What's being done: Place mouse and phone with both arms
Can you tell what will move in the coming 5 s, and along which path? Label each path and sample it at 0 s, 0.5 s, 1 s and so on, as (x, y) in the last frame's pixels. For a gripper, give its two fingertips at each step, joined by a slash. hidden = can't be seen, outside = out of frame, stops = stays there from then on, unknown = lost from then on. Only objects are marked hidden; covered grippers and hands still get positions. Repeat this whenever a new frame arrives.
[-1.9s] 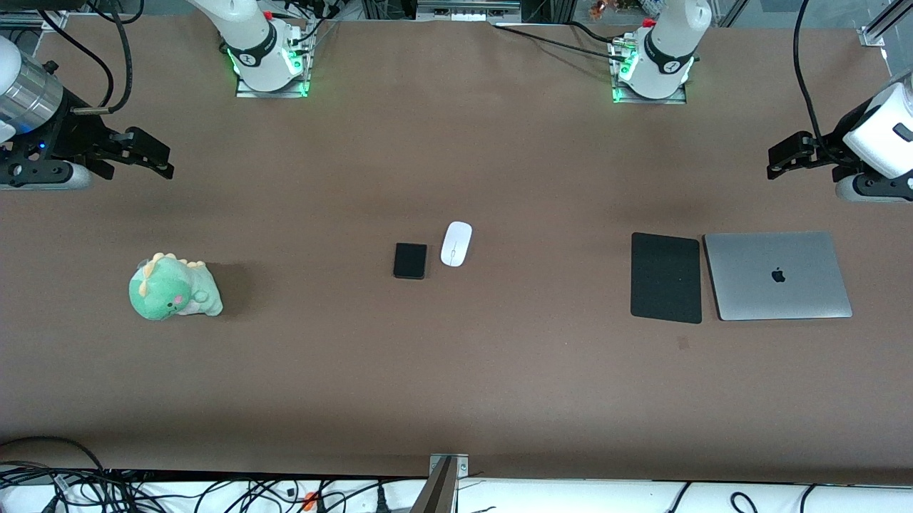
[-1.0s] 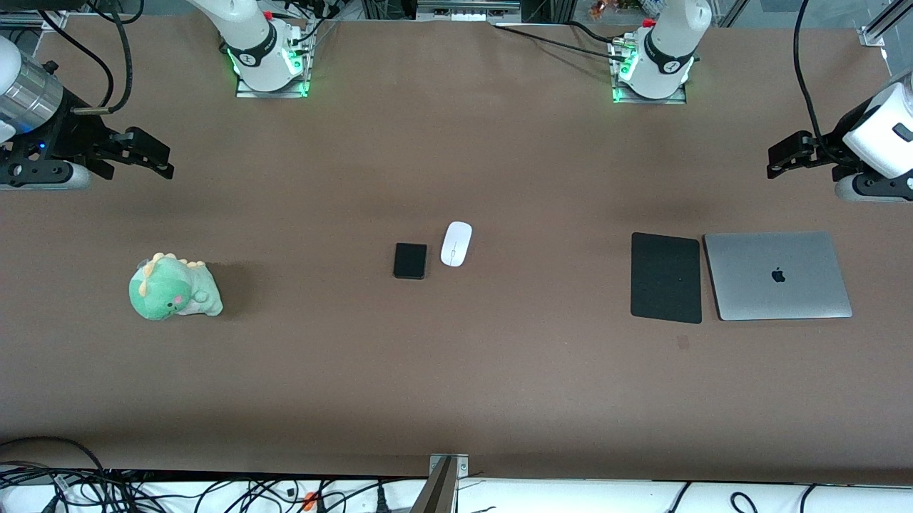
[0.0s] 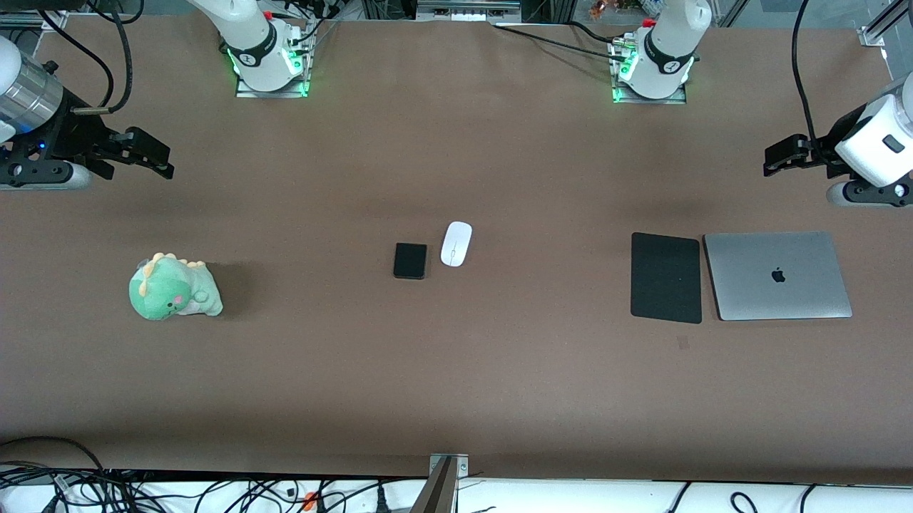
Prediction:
white computer mouse: (456, 244) (456, 244) (456, 244) (456, 244) (456, 244) (456, 244) (456, 244) (456, 244) (464, 249) hidden (660, 264)
robot's left gripper: (767, 170)/(826, 171) (747, 192)/(803, 195) (698, 217)/(748, 223) (593, 220)/(638, 232) (496, 242)/(535, 255) (453, 237)/(487, 249) (438, 242)/(471, 256) (438, 243)/(468, 256) (456, 252)/(478, 260) (541, 261)/(569, 265) (635, 279)/(664, 280)
robot's right gripper: (118, 176)/(171, 175) (118, 176)/(171, 175) (120, 178)/(173, 177) (121, 178)/(174, 178) (121, 178)/(174, 178) (121, 179)/(174, 178) (122, 179)/(174, 178) (122, 179)/(174, 178) (122, 179)/(174, 178) (142, 187)/(194, 186) (194, 200)/(243, 195)

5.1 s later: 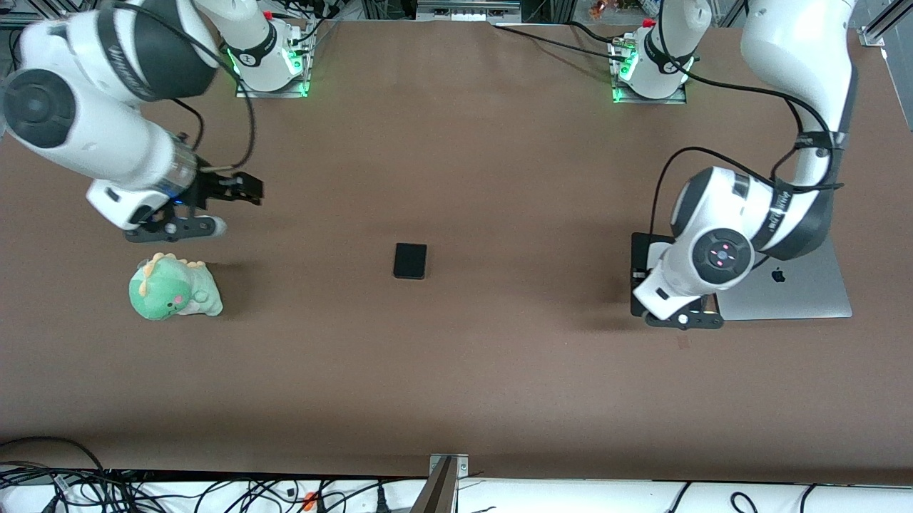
white computer mouse: (660, 264) (680, 273) (670, 279) stops
small black phone: (409, 261) (409, 261) (409, 261) (409, 261) (409, 261) (409, 261) (358, 270) (288, 277) (283, 277) stops
robot's left gripper: (645, 280)/(673, 281) (664, 287)/(690, 288) (652, 288)/(675, 291) (651, 287)/(689, 291) (678, 273)/(724, 276) (739, 249)/(799, 249) (764, 231)/(828, 229) (767, 204)/(824, 201) (750, 191)/(807, 189) stops
robot's right gripper: (209, 205)/(257, 200) (324, 238)/(366, 242) (390, 257)/(425, 264) (392, 260)/(427, 267) (391, 254)/(426, 260) (395, 254)/(424, 259) (339, 269)/(372, 270) (259, 274)/(291, 271) (259, 271)/(289, 268) (256, 277)/(292, 273) (250, 257)/(288, 254)

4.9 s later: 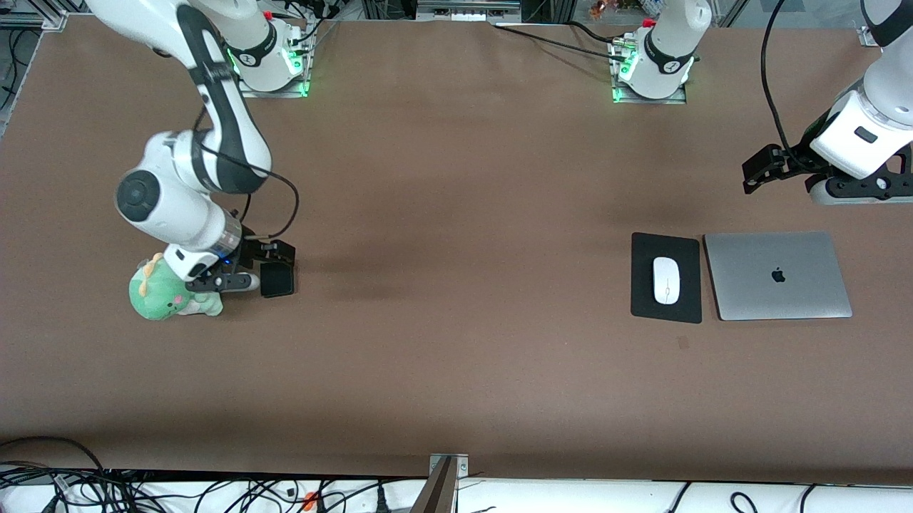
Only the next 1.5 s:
robot's right gripper: (253, 262)/(290, 260) (199, 203)/(244, 201) (152, 191)/(201, 189) (132, 178)/(181, 178)

